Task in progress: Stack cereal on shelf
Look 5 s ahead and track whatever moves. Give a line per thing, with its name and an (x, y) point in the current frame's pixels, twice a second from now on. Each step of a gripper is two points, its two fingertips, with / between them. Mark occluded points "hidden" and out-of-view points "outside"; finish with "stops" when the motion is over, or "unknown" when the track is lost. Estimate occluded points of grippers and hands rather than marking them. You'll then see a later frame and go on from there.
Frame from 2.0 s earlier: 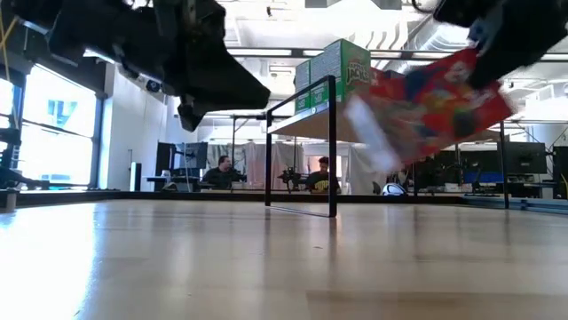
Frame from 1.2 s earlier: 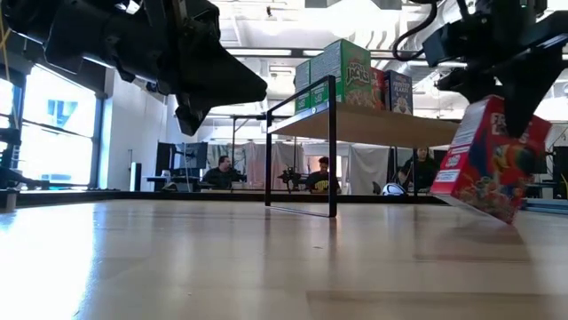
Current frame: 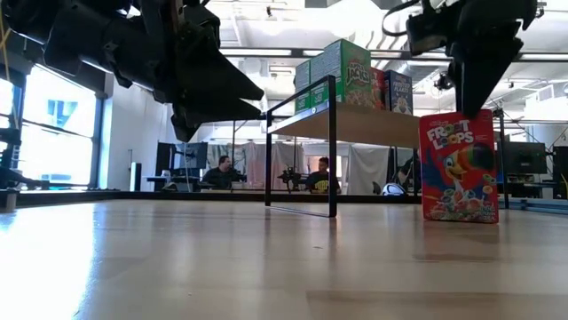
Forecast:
red Froot Loops box: (459, 166) (460, 135) (462, 104) (444, 87) (413, 80) (403, 82) (402, 84) (400, 84) (397, 83) stops
robot's left gripper: (261, 100)/(263, 84) (268, 104)/(269, 97) (271, 103)/(272, 99) (271, 103)/(272, 99) (271, 103)/(272, 99) (271, 101)/(272, 96) (271, 100)/(271, 96) (272, 97)/(272, 93) stops
robot's right gripper: (463, 119)/(459, 126) (465, 123)/(461, 128) (462, 103)/(455, 110) (455, 17)/(441, 23) (420, 46)/(409, 48) (408, 52)/(395, 51) (434, 25)/(428, 28) (445, 68)/(446, 68) (442, 111)/(442, 111) (416, 111)/(416, 111) (426, 93)/(426, 93)

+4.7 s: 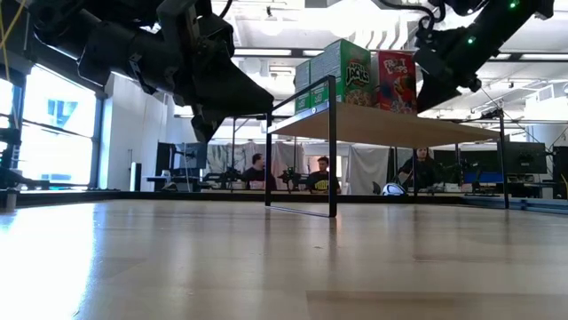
robot's left gripper: (273, 94)/(273, 90) (273, 94)/(273, 90) (272, 93)/(272, 88) (269, 88)/(269, 83) (282, 79)/(283, 71) (204, 24)/(207, 1) outside outside outside outside outside
robot's right gripper: (412, 113)/(412, 113) (424, 87)/(424, 87) (406, 90)/(406, 90) (412, 78)/(412, 78) (419, 75)/(419, 75) (421, 75)/(421, 75) stops

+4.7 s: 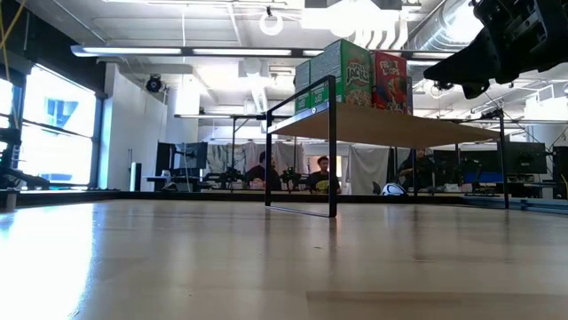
blue Frosted Flakes box: hidden hidden hidden (258, 119) (313, 129) (356, 149) (361, 156) (361, 156) (367, 156) (373, 155) (372, 154)
robot's left gripper: outside outside outside (136, 72)/(145, 45) (277, 84)/(288, 60) (316, 103)/(330, 83) (321, 96)/(339, 64) (328, 67)/(338, 39) (314, 15)/outside (295, 28)/outside (292, 48)/(295, 10)
robot's right gripper: (424, 73)/(424, 73) (424, 73)/(424, 73) (424, 72)/(424, 72) (427, 64)/(427, 64) (428, 62)/(428, 62) (429, 63)/(429, 63) (435, 58)/(431, 62) (434, 19)/(409, 53) (399, 51)/(382, 80) (376, 104)/(366, 120) (374, 104)/(362, 121)

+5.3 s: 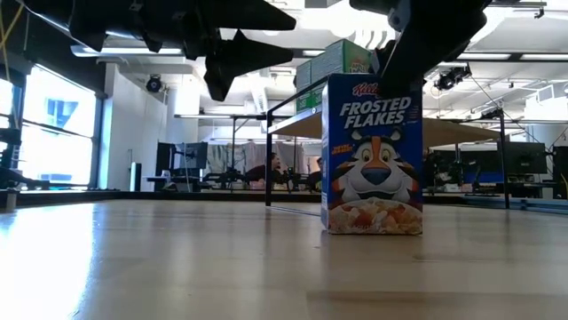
blue Frosted Flakes box: (372, 154) (377, 149) (428, 44) (436, 57) (437, 73) (431, 88) (430, 90) (429, 90) (428, 90) stops
robot's left gripper: (294, 42)/(296, 13) (294, 39)/(295, 25) (300, 42)/(300, 42) (302, 47)/(302, 47) (302, 46)/(302, 46) (302, 45)/(302, 45) (300, 46)/(300, 46) (299, 64)/(299, 64) stops
robot's right gripper: (377, 96)/(363, 116) (381, 97)/(371, 111) (432, 2)/(417, 15) (462, 18)/(451, 22) (446, 52)/(437, 54) (432, 62)/(422, 63) (430, 43)/(422, 44) (441, 80)/(441, 80) (443, 61)/(443, 62) (449, 53)/(450, 56) (444, 103)/(444, 103)

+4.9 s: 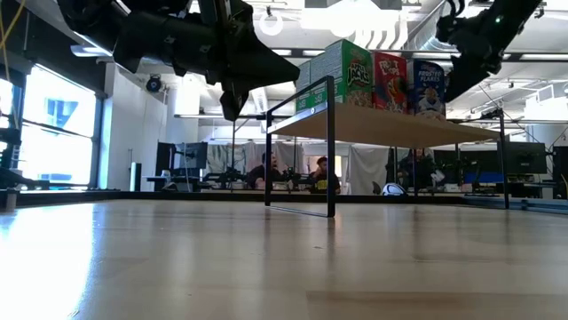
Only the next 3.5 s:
robot's left gripper: (300, 63)/(300, 63) (300, 63)/(300, 63) (284, 50)/(284, 50) (244, 34)/(244, 34) (192, 30)/(192, 30) (164, 39)/(164, 39) (142, 34)/(142, 34) (147, 58)/(147, 58)
robot's right gripper: (444, 100)/(444, 100) (435, 100)/(435, 100) (433, 81)/(433, 81) (420, 65)/(420, 65) (421, 73)/(421, 73) (434, 68)/(434, 68) (437, 81)/(437, 81) (433, 87)/(433, 87)

